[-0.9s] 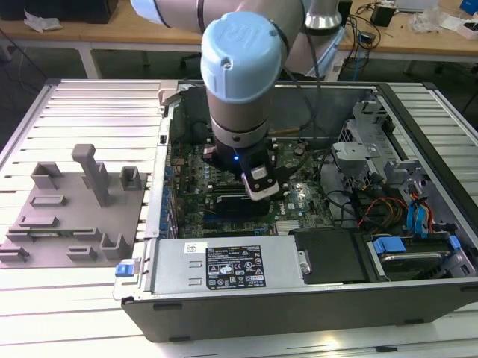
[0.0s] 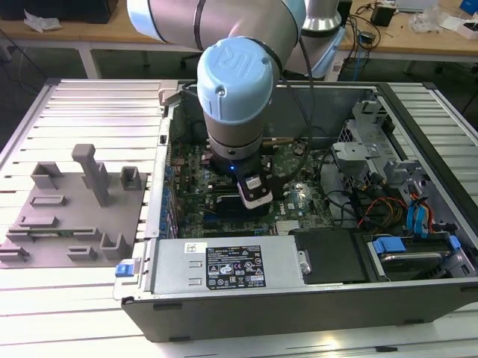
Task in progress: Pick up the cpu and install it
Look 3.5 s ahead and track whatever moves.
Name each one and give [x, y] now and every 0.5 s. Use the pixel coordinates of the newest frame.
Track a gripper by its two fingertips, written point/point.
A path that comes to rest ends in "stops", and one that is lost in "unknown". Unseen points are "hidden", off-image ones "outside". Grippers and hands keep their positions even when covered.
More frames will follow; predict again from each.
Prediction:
gripper: [238, 180]/[237, 180] [235, 181]/[235, 181] [232, 181]/[232, 181] [232, 183]/[231, 183] [232, 178]/[232, 178] [232, 174]/[232, 174] [242, 177]/[242, 177] [252, 170]/[252, 170]

